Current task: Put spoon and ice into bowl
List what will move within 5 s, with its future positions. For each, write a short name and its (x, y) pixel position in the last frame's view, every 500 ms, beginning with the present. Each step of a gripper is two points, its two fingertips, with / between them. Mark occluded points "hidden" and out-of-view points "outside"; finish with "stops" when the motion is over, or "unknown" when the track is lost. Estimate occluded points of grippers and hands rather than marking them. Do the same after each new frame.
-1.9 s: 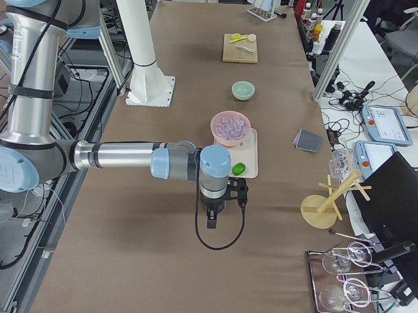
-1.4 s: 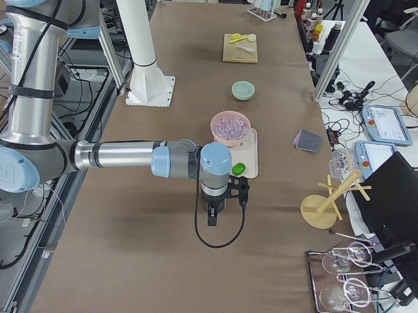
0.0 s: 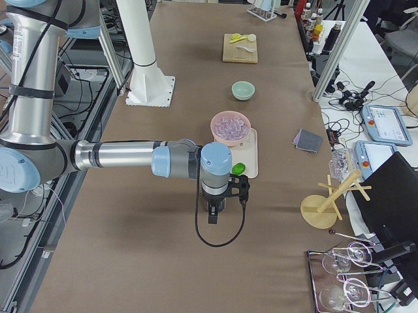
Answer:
left gripper: (213, 223)/(214, 213) (215, 219)/(216, 210) (218, 216)/(218, 207) (229, 198)/(228, 190) (242, 178)/(240, 171) (246, 167)/(244, 159) (249, 157)/(246, 150) (251, 148)/(249, 142) (253, 143)/(250, 138) stops
right gripper: outside outside outside outside (255, 24)/(262, 20) (247, 36)/(255, 32) (244, 42)/(250, 38) (241, 46)/(247, 42) (240, 48)/(245, 45) (242, 49)/(244, 46) (245, 47)/(247, 45)

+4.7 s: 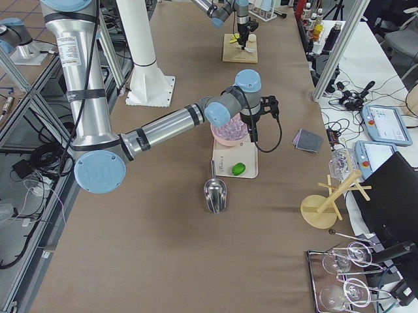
white spoon: (246, 49) (252, 46) (257, 44) (255, 51) (253, 57) (252, 59) (251, 60) (251, 60) hidden hidden hidden
clear ice cube: (231, 130) (231, 130) (231, 130) (231, 130) (231, 130) (231, 130) (231, 130) (232, 127) (236, 119) (239, 111) (242, 104)
left gripper: (254, 142)/(251, 136) (251, 139)/(248, 134) (248, 137)/(246, 131) (241, 133)/(239, 128) (234, 129)/(233, 125) (233, 130)/(232, 127) (232, 131)/(231, 128) (233, 128)/(232, 125) (237, 120)/(236, 118) (241, 113)/(240, 110) (245, 105)/(243, 102)
right gripper: (242, 49)/(244, 47) (247, 47)/(248, 45) (251, 45)/(252, 43) (249, 51)/(250, 49) (247, 58)/(248, 56) (246, 60)/(247, 58) (246, 60)/(247, 58) (244, 62)/(246, 60) (241, 64)/(242, 62) (237, 66)/(238, 64) (230, 75)/(231, 73)

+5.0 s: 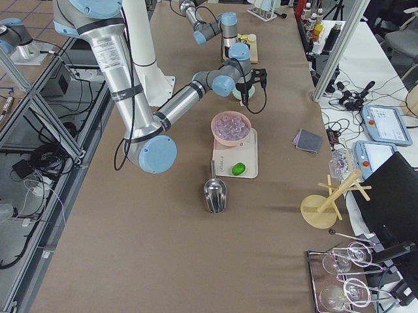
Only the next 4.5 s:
clear ice cube: (242, 104) (243, 102) (243, 102) hidden hidden hidden hidden (243, 95) stops
left gripper: (245, 105)/(243, 102) (245, 104)/(243, 101) (246, 101)/(244, 98) (246, 95)/(244, 92) (247, 89)/(244, 86) (251, 95)/(248, 92) (256, 103)/(254, 100) (260, 131)/(258, 126) (260, 190)/(258, 183) (261, 222)/(259, 215)
right gripper: (230, 74)/(231, 72) (230, 78)/(232, 76) (234, 74)/(237, 72) (245, 56)/(250, 51) (257, 37)/(264, 31) (261, 30)/(269, 24) (265, 26)/(272, 20) (266, 23)/(274, 18) outside outside

